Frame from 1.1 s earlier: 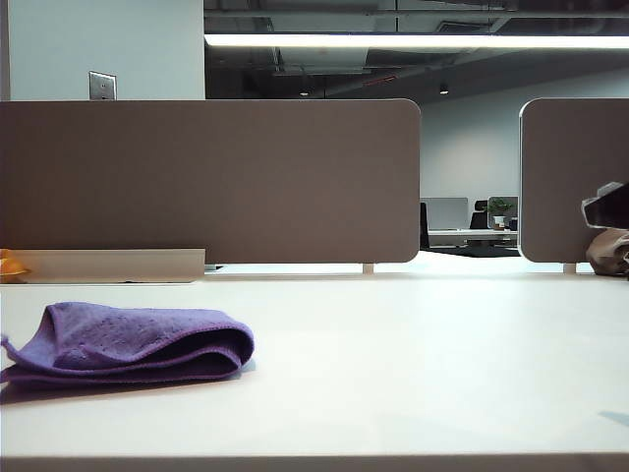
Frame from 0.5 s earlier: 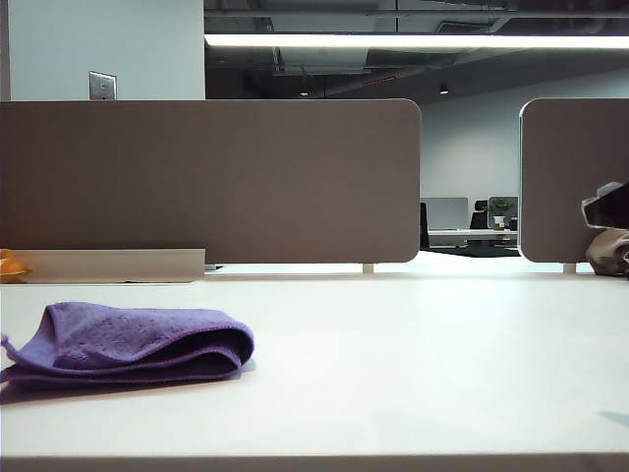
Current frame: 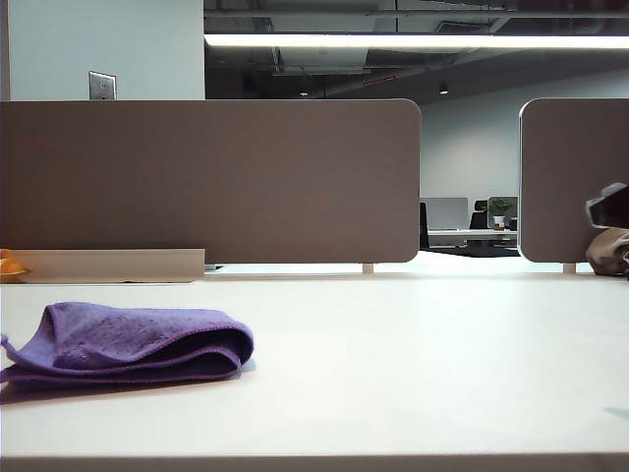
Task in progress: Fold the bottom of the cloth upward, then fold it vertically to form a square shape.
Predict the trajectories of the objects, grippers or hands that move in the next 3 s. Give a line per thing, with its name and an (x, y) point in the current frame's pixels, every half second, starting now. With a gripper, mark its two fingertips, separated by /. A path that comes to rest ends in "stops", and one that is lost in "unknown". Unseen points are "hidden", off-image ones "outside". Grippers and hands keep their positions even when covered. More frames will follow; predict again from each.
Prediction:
robot's right gripper: (607, 207)/(609, 207) outside outside stops

